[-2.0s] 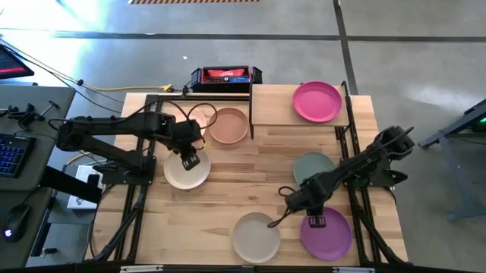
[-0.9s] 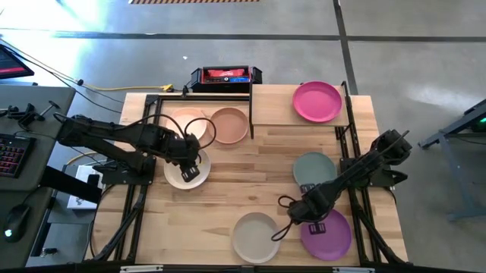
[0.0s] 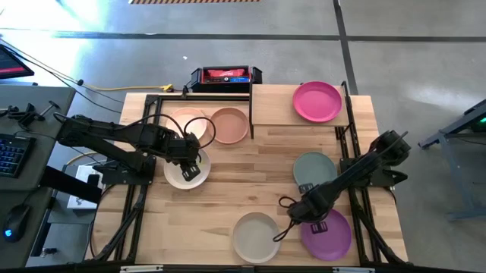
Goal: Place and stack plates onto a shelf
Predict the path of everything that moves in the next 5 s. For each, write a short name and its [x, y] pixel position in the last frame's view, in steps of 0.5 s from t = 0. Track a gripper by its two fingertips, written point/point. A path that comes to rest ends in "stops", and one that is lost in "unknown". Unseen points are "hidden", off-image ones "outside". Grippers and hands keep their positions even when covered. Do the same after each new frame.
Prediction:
purple plate: [326, 234] [322, 238] [317, 240] [304, 228] [295, 187] [303, 135] [321, 98] [321, 94] [318, 96] [317, 97] [317, 101]
robot's left gripper: [193, 158]/[195, 163] [193, 158]/[195, 163] [193, 158]/[195, 163] [193, 158]/[195, 163] [196, 157]/[199, 162] [196, 139]/[199, 144] [202, 122]/[204, 127] [201, 116]/[204, 121] [200, 120]/[202, 126] stops
robot's right gripper: [310, 215]/[308, 211] [312, 215]/[312, 214] [314, 216]/[314, 216] [314, 206]/[314, 206] [314, 179]/[314, 179] [324, 133]/[324, 133] [340, 112]/[340, 112] [335, 108]/[335, 108] [334, 110]/[334, 110] stops

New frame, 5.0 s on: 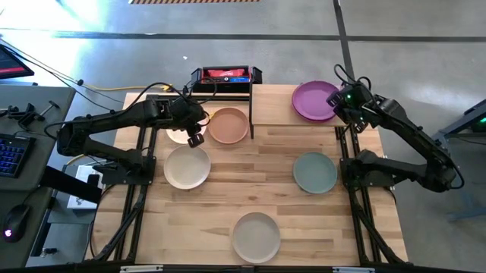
robot's left gripper: [200, 120]/[202, 125] [200, 120]/[202, 125] [200, 120]/[203, 125] [200, 120]/[202, 125] [191, 135]/[193, 139] [180, 143]/[182, 147] [180, 145]/[182, 149] [178, 145]/[181, 149] [177, 148]/[180, 152] [178, 150]/[181, 154] [179, 152]/[179, 152]
robot's right gripper: [334, 110]/[336, 112] [335, 110]/[337, 113] [331, 111]/[334, 113] [335, 110]/[338, 113] [320, 102]/[322, 103] [314, 102]/[315, 103] stops

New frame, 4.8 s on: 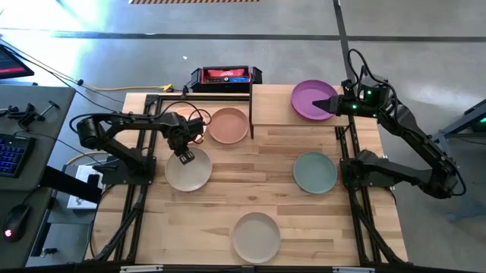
cream plate: [188, 169] [190, 169] [192, 165] [195, 159] [197, 170] [200, 181] [204, 184] [208, 186] [212, 185] stops
robot's left gripper: [179, 151]/[180, 153] [179, 152]/[179, 153] [182, 144]/[182, 144] [181, 138]/[181, 138] [185, 147]/[185, 147] [186, 159]/[186, 159] [187, 165]/[187, 165] [193, 164]/[193, 164] [198, 164]/[198, 164] stops
robot's right gripper: [312, 102]/[313, 103] [312, 103]/[313, 103] [308, 101]/[309, 100] [281, 122]/[281, 121] [259, 144]/[260, 143] [246, 170]/[248, 169] [236, 175]/[238, 172] [231, 174]/[235, 171] [232, 173]/[237, 170] [236, 173]/[236, 173] [237, 172]/[238, 172]

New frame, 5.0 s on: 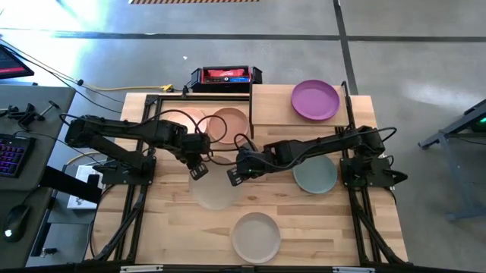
cream plate: [216, 184] [217, 185] [232, 183] [253, 153] [280, 113] [301, 98] [312, 93] [314, 93] [315, 95] stops
robot's left gripper: [199, 161]/[200, 163] [200, 161]/[202, 165] [203, 158]/[205, 162] [204, 151]/[205, 156] [202, 134]/[205, 139] [199, 123]/[201, 127] [197, 119]/[200, 123] stops
robot's right gripper: [237, 172]/[238, 172] [239, 172]/[239, 172] [253, 169]/[253, 169] [276, 139]/[276, 139] [306, 106]/[306, 106] [328, 95]/[328, 95] [335, 95]/[335, 95] [337, 98]/[337, 98] [338, 100]/[338, 100] stops

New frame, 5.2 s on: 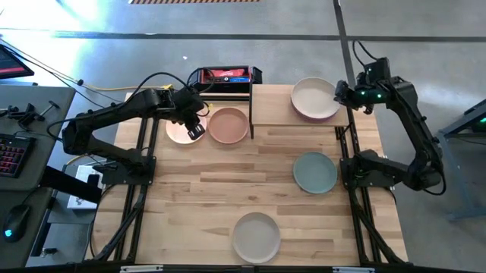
robot's left gripper: [196, 116]/[198, 120] [198, 114]/[201, 118] [198, 114]/[201, 118] [198, 114]/[201, 118] [198, 114]/[201, 118] [198, 114]/[201, 118] [196, 121]/[199, 125] [189, 133]/[192, 137] [190, 137]/[192, 141] [191, 141]/[194, 144] [192, 142]/[194, 146]
robot's right gripper: [333, 100]/[337, 102] [308, 103]/[312, 104] [291, 116]/[296, 116] [297, 116]/[300, 117] [302, 115]/[306, 115] [307, 117]/[310, 117] [279, 122]/[282, 122] [279, 125]/[282, 124] stops

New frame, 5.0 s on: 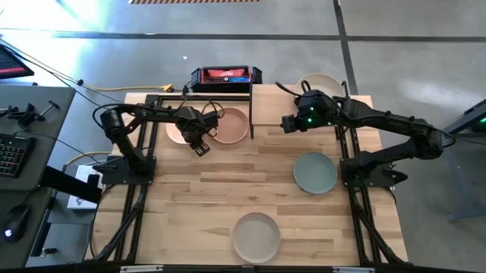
pale pink plate: [186, 126] [181, 127] [189, 117] [199, 109] [214, 111] [218, 117] [219, 117] [221, 119] [221, 119] [225, 116] [227, 111]
robot's left gripper: [192, 142]/[194, 146] [190, 144]/[190, 144] [190, 138]/[190, 138] [199, 128]/[199, 128] [202, 132]/[202, 132] [203, 136]/[202, 136] [201, 133]/[201, 133] [202, 134]/[202, 134] [204, 134]/[204, 134] [206, 129]/[206, 129] [209, 124]/[209, 124]
robot's right gripper: [280, 126]/[283, 125] [280, 126]/[283, 125] [280, 122]/[283, 122] [272, 115]/[275, 114] [265, 107]/[266, 107] [259, 107]/[260, 106] [251, 98]/[252, 97] [250, 95]/[252, 94] [246, 106]/[249, 104] stops

